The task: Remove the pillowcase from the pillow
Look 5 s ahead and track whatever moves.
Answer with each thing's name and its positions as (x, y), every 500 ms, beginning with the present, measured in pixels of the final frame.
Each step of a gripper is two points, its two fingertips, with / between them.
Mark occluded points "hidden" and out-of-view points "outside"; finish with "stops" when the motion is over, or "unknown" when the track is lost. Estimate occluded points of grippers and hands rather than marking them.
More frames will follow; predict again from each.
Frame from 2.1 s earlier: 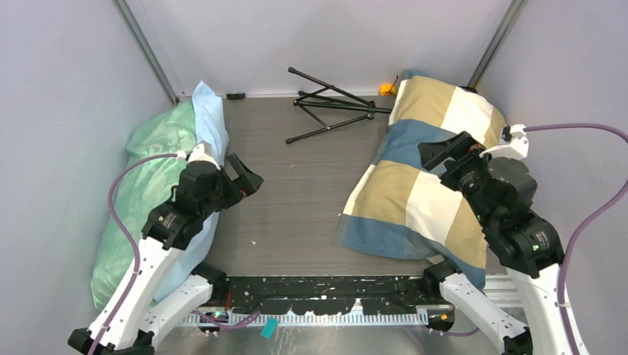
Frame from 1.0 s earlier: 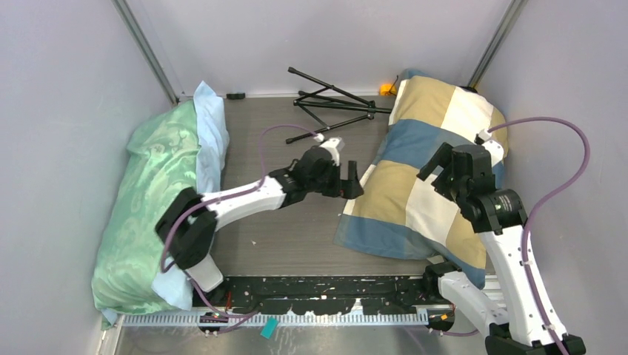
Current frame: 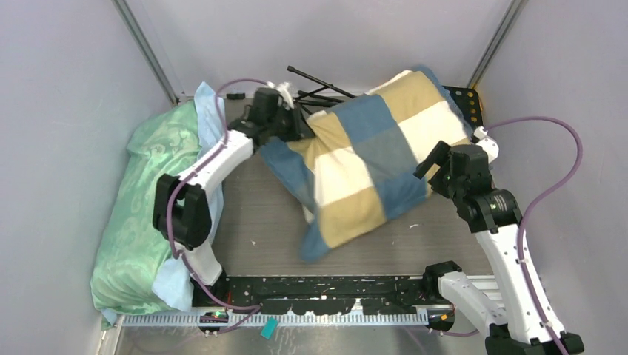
blue, tan and cream checked pillowcase: (365, 159) (357, 163) (355, 163) (355, 163) (372, 160) (374, 173) (369, 171) (373, 169) (383, 186) (359, 187) (348, 175)
robot's left gripper: (313, 138)/(318, 137) (299, 157)/(326, 161) (291, 205)/(319, 217) (295, 225)/(296, 226) (294, 173)/(295, 173) (291, 228)/(317, 247) (284, 230)/(306, 249) (310, 193)/(311, 193) (261, 170)/(262, 170) (260, 149)/(282, 149) (264, 157)/(291, 154)
robot's right gripper: (420, 167)/(446, 184) (414, 170)/(440, 187) (424, 164)/(442, 187) (427, 168)/(428, 168) (443, 120)/(443, 120) (441, 136)/(441, 136) (439, 141)/(439, 141) (449, 123)/(449, 123) (494, 119)/(494, 119) (427, 101)/(444, 124) (365, 141)/(388, 148)

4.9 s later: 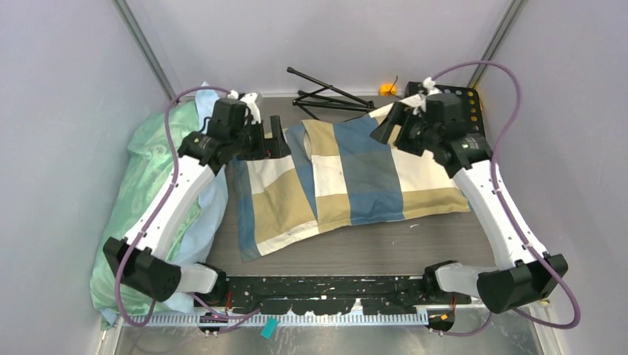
blue, tan and cream checked pillowcase: (348, 175) (348, 175) (349, 174) (349, 174) (349, 174) (348, 174) (348, 174) (348, 175) (350, 176) (353, 176) (363, 176)
cream pillow with yellow trim: hidden hidden hidden (353, 170) (353, 170) (353, 170) (353, 170) (353, 170) (354, 169) (357, 169) (367, 167)
robot's left gripper: (263, 153)/(290, 151) (269, 191)/(293, 185) (283, 196)/(288, 194) (271, 200)/(271, 200) (266, 190)/(289, 188) (283, 172)/(302, 170) (273, 193)/(273, 193) (280, 200)/(281, 200) (280, 205)/(281, 205) (288, 200)/(289, 200) (295, 191)/(295, 191)
robot's right gripper: (371, 136)/(394, 143) (317, 179)/(341, 176) (330, 190)/(337, 188) (357, 187)/(357, 187) (348, 191)/(348, 191) (346, 193)/(346, 193) (348, 192)/(350, 192) (292, 186)/(317, 180) (302, 192)/(303, 192) (323, 180)/(323, 180) (352, 170)/(352, 170)

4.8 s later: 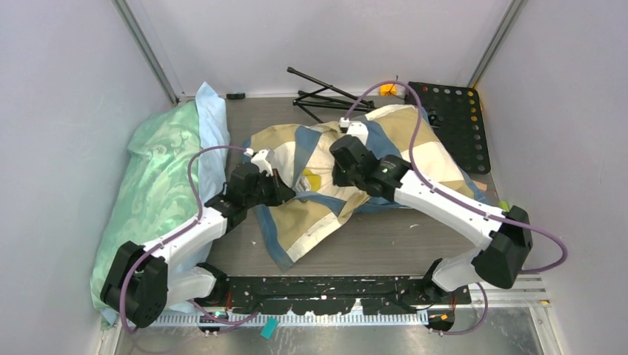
blue, tan and cream checked pillowcase: (359, 176) (369, 176) (366, 181) (361, 184) (360, 184) (364, 184) (368, 183) (372, 181) (371, 180) (369, 175) (372, 170)
cream pillow with yellow trim: (363, 168) (373, 166) (374, 167) (373, 168) (373, 167) (379, 162) (378, 160) (376, 159) (375, 159) (370, 151) (368, 145)
robot's left gripper: (292, 194)/(293, 194) (296, 188)/(296, 188) (280, 189)/(291, 188) (277, 169)/(304, 171) (287, 163)/(294, 164) (280, 165)/(282, 165) (279, 179)/(294, 176) (290, 197)/(310, 195) (306, 222)/(314, 223) (310, 239)/(311, 239) (322, 235)/(322, 235)
robot's right gripper: (337, 173)/(337, 173) (363, 169)/(363, 169) (337, 181)/(337, 181) (329, 187)/(329, 187) (331, 185)/(331, 185) (360, 172)/(360, 172) (351, 160)/(351, 160) (332, 163)/(333, 163) (330, 160)/(330, 160) (333, 138)/(333, 138) (350, 116)/(350, 116)

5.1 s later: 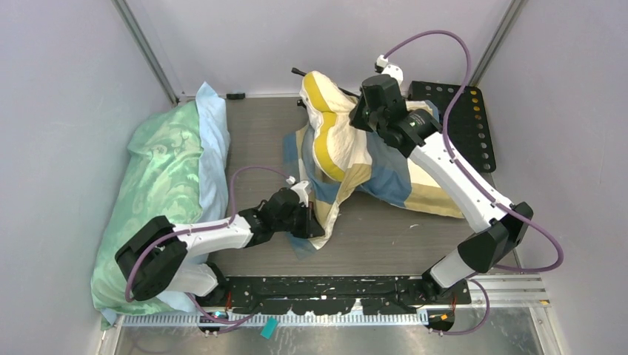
blue, tan and cream checked pillowcase: (373, 170) (374, 173) (377, 174) (377, 174) (377, 174) (375, 177) (373, 185) (366, 186) (362, 187) (347, 180) (344, 180)
cream pillow with yellow trim: (368, 144) (363, 160) (360, 171) (360, 171) (360, 171) (350, 168) (335, 161) (327, 162) (323, 158) (310, 151) (309, 153)
robot's left gripper: (323, 233)/(324, 234) (297, 215)/(317, 221) (272, 191)/(300, 193) (276, 187)/(300, 182) (281, 187)/(302, 184) (285, 174)/(285, 173) (270, 154)/(270, 154) (276, 154)/(277, 154) (276, 142)/(277, 142) (264, 132)/(264, 132) (253, 126)/(253, 125)
robot's right gripper: (353, 114)/(354, 114) (348, 112)/(355, 114) (345, 136)/(369, 141) (319, 175)/(344, 176) (317, 179)/(330, 179) (351, 173)/(351, 173) (385, 159)/(390, 161) (327, 188)/(350, 184) (324, 216)/(343, 209) (349, 208)/(349, 208) (388, 192)/(389, 192)

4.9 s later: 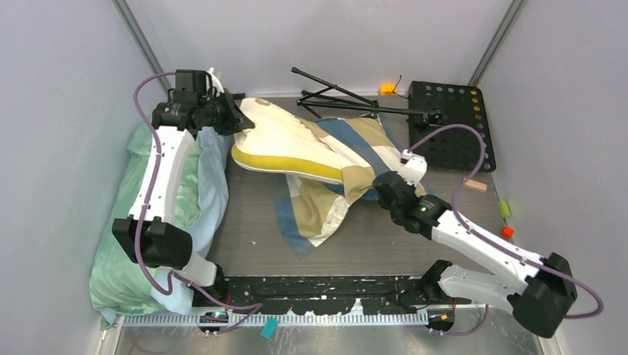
blue, tan and cream checked pillowcase: (343, 179) (352, 183) (359, 189) (360, 191) (360, 191) (363, 191) (367, 192) (371, 193) stops
cream pillow with yellow trim: (308, 150) (317, 171) (317, 189) (313, 197) (312, 198) (310, 193) (304, 180) (300, 172) (301, 177) (303, 186) (304, 189)
robot's left gripper: (251, 125)/(252, 124) (275, 159)/(275, 158) (266, 189)/(267, 189) (241, 200)/(270, 195) (242, 200)/(270, 193) (261, 196)/(262, 196) (253, 175)/(254, 175) (243, 168)/(244, 168) (241, 169)/(242, 169) (254, 182)/(255, 182) (251, 182)/(252, 182)
robot's right gripper: (387, 193)/(387, 193) (366, 182)/(390, 183) (320, 156)/(344, 153) (296, 170)/(319, 163) (291, 170)/(311, 162) (312, 158)/(314, 158) (357, 141)/(358, 141) (393, 140)/(395, 140) (396, 136)/(412, 147) (357, 144)/(381, 147) (340, 185)/(367, 181)

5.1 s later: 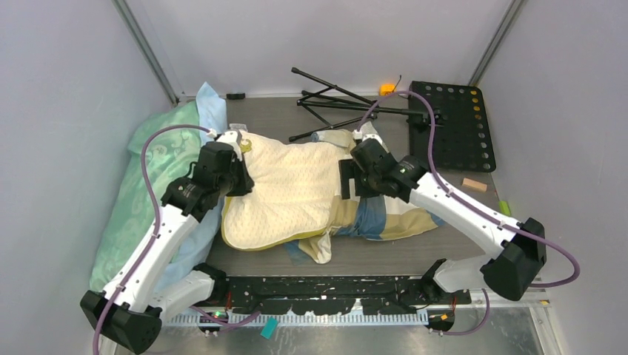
blue, tan and cream checked pillowcase: (373, 194) (363, 192) (378, 196) (397, 188) (408, 200) (416, 186) (431, 149) (416, 121) (396, 167) stops
cream pillow with yellow trim: (303, 189) (301, 185) (302, 171) (296, 168) (270, 199) (292, 187) (309, 156) (314, 131) (307, 140) stops
robot's left gripper: (251, 182)/(252, 182) (247, 174)/(248, 174) (231, 159)/(232, 159) (225, 157)/(226, 157) (226, 146)/(227, 146) (254, 144)/(256, 143) (282, 96)/(284, 96) (274, 85)/(302, 75) (252, 147)/(282, 145) (249, 183)/(277, 186) (224, 170)/(252, 169)
robot's right gripper: (344, 193)/(371, 190) (383, 205)/(384, 206) (422, 186)/(423, 186) (445, 176)/(446, 176) (476, 170)/(476, 170) (431, 160)/(431, 160) (452, 75)/(452, 76) (405, 58)/(420, 70) (408, 140)/(429, 150) (416, 165)/(438, 175) (413, 170)/(434, 176)

